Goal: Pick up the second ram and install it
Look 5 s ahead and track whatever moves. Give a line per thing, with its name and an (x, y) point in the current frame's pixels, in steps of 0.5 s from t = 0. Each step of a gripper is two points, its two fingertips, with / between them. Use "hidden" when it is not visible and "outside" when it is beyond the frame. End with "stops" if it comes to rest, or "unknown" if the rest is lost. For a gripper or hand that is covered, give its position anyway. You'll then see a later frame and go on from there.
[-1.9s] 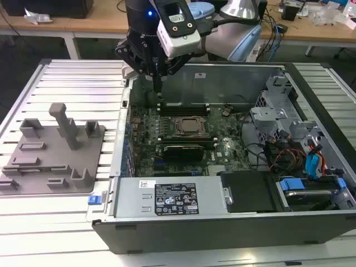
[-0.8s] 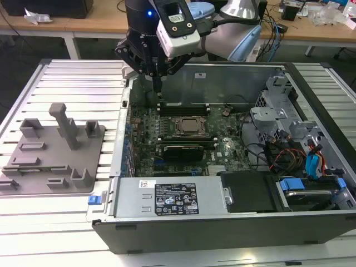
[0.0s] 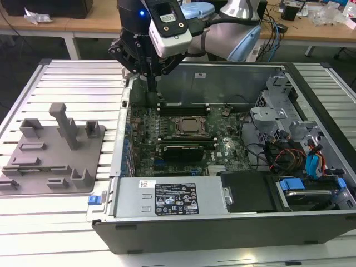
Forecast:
gripper: (147, 102)/(147, 102) (145, 102)/(145, 102) (144, 102)/(144, 102) (141, 102)/(141, 102) (140, 102)/(140, 102) (137, 102)/(137, 102) (135, 102)/(135, 102) (133, 102)/(133, 102) (129, 102)/(129, 102) (124, 102)/(124, 102) (120, 102)/(120, 102)

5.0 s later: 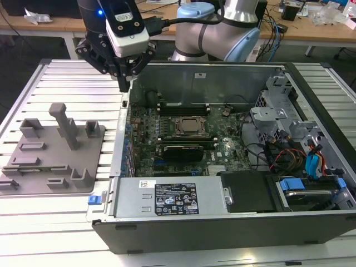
gripper: (120, 102)/(120, 102) (116, 102)/(116, 102) (111, 102)/(111, 102) (107, 103)/(107, 103) (99, 103)/(99, 103) (92, 103)/(92, 103) (85, 103)/(85, 103) (78, 103)/(78, 103) (70, 103)/(70, 103) (56, 103)/(56, 103) (48, 104)/(48, 104)

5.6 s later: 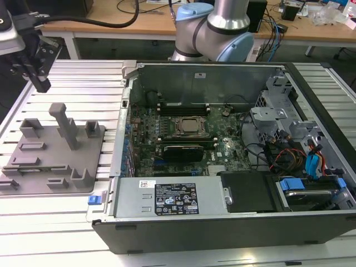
gripper: (37, 104)/(37, 104) (29, 105)/(29, 105) (26, 108)/(26, 108) (24, 115)/(24, 115) (21, 119)/(21, 119) (18, 121)/(18, 121) (16, 122)/(16, 122) (14, 124)/(14, 124) (15, 130)/(15, 130) (17, 136)/(17, 136) (18, 140)/(18, 140)

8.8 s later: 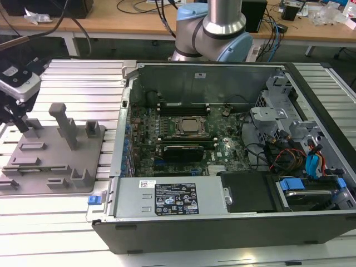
gripper: (16, 143)/(16, 143) (15, 143)/(15, 143) (15, 144)/(15, 144) (14, 145)/(14, 145) (14, 145)/(14, 145) (14, 146)/(14, 146) (14, 147)/(14, 147) (14, 148)/(14, 148) (14, 149)/(14, 149) stops

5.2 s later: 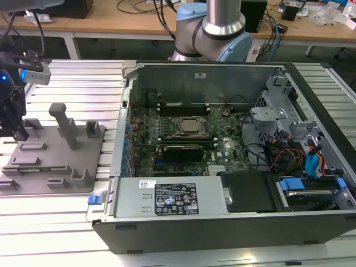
gripper: (15, 152)/(15, 152) (16, 154)/(16, 154) (17, 157)/(17, 157) (17, 160)/(17, 160) (18, 164)/(18, 164) (18, 166)/(18, 166) (19, 170)/(19, 170) (19, 172)/(19, 172) (19, 176)/(19, 176) (20, 174)/(19, 177) (22, 170)/(17, 182)

